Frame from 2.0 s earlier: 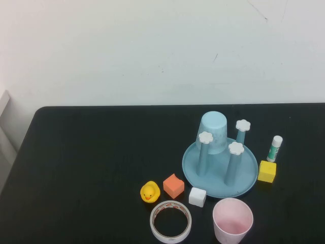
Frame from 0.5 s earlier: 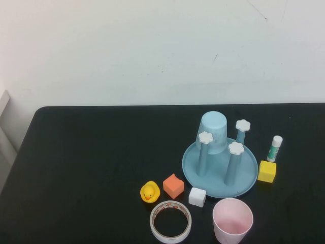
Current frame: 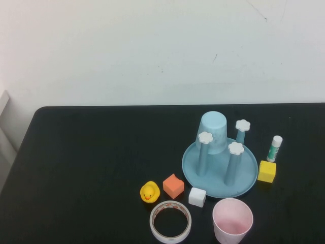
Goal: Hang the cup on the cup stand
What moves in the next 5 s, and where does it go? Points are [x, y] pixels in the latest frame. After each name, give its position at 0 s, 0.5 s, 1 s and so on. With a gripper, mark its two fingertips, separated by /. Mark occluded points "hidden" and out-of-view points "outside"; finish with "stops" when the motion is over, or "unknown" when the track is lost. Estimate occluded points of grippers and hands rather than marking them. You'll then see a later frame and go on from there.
pink cup: [233, 222] [233, 222] [233, 222] [233, 222] [233, 222] [239, 212] [253, 189] [192, 215] [138, 195] [132, 173] [127, 151]
robot's left gripper: outside [30, 181]/[30, 181] [91, 188]/[91, 188] [182, 176]/[182, 176] [207, 184]/[232, 201] [217, 202]/[220, 203] [237, 167]/[237, 168] [181, 186]/[182, 186] [123, 175]/[123, 176] [111, 141]/[112, 141] [112, 141]/[112, 141]
robot's right gripper: outside outside outside outside outside outside outside outside outside outside [306, 216]/[304, 215]

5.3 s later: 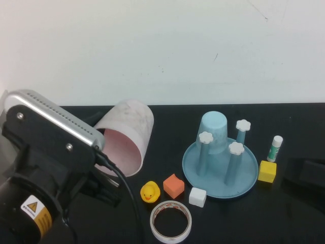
pink cup: [123, 138] [139, 164] [147, 158] [148, 131] [149, 123] [135, 113] [132, 111] [133, 113] [133, 114] [149, 107] [165, 100]
robot's left gripper: [98, 124]/[98, 124] [119, 142]/[119, 142] [138, 154]/[138, 155] [123, 117]/[123, 117] [124, 112]/[124, 112] [105, 103]/[105, 103] [105, 103]/[105, 103] [106, 104]/[106, 104] [107, 106]/[107, 106] [113, 108]/[122, 112] [97, 107]/[125, 119]
robot's right gripper: [284, 168]/[282, 181] [277, 159]/[277, 166] [276, 158]/[278, 163] [276, 155]/[280, 159] [285, 130]/[287, 159] [206, 119]/[216, 151] [169, 77]/[179, 110] [138, 78]/[150, 110] [126, 82]/[139, 113] [127, 83]/[140, 111] [149, 63]/[159, 88]

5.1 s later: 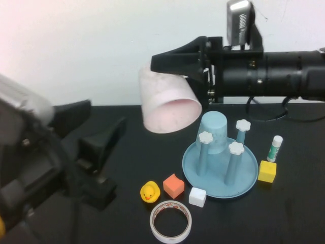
pink cup: [169, 98] [207, 75] [244, 83] [254, 99] [240, 106] [235, 110] [234, 110] [233, 110] [238, 108] [237, 115] [236, 124]
robot's left gripper: [89, 114]/[117, 126] [5, 197]/[6, 198] outside outside outside outside outside outside stops
robot's right gripper: [154, 63]/[163, 85] [188, 62]/[193, 42] [238, 71]/[261, 44] [231, 88]/[251, 68] [221, 102]/[238, 82] [218, 107]/[233, 88] [217, 108]/[232, 88] [221, 106]/[236, 87] [222, 106]/[236, 86] [219, 115]/[232, 95] [218, 119]/[231, 100]

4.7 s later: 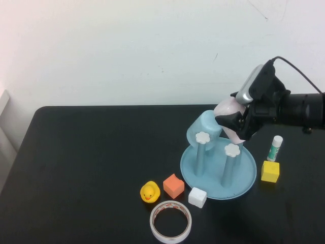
pink cup: [235, 120] [237, 126] [240, 132] [242, 138] stops
robot's left gripper: outside outside outside [13, 238]/[13, 238] [21, 239]/[22, 239] stops
robot's right gripper: [219, 119]/[231, 100] [219, 119]/[232, 100] [234, 105]/[251, 93] [295, 47]/[295, 46] outside outside outside outside outside outside outside

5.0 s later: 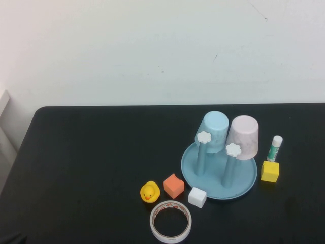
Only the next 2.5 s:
robot's left gripper: [22, 239]/[22, 239] [28, 243]/[28, 243] [6, 200]/[6, 200] outside outside outside

